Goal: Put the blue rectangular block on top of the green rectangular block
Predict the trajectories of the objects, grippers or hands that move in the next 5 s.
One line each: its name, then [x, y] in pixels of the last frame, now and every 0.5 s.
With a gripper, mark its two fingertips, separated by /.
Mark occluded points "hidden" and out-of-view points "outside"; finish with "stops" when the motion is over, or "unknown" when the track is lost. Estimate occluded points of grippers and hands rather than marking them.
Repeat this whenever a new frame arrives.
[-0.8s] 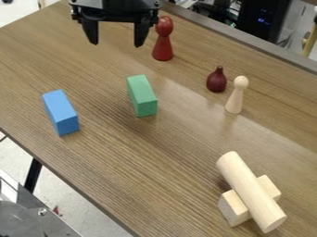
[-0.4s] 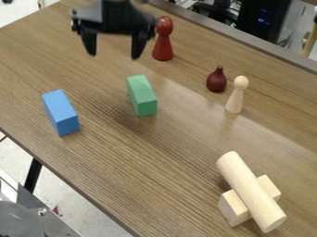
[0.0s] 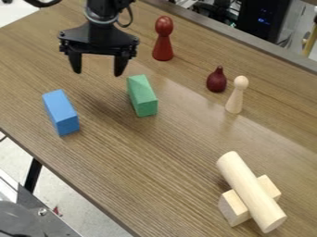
blue rectangular block: [61, 112] [61, 112] [61, 112] [62, 111] [67, 103] [72, 95] [107, 69] [134, 59] [142, 66] [144, 72] [143, 78]
black robot gripper: [78, 73]/[117, 76] [59, 87]/[98, 88] [46, 92]/[87, 93] [40, 95]/[80, 96] [47, 93]/[82, 92] [54, 90]/[84, 87] [88, 66]/[117, 63] [116, 57]/[144, 53] [126, 64]/[153, 60] [127, 69]/[157, 66] [124, 72]/[159, 71]

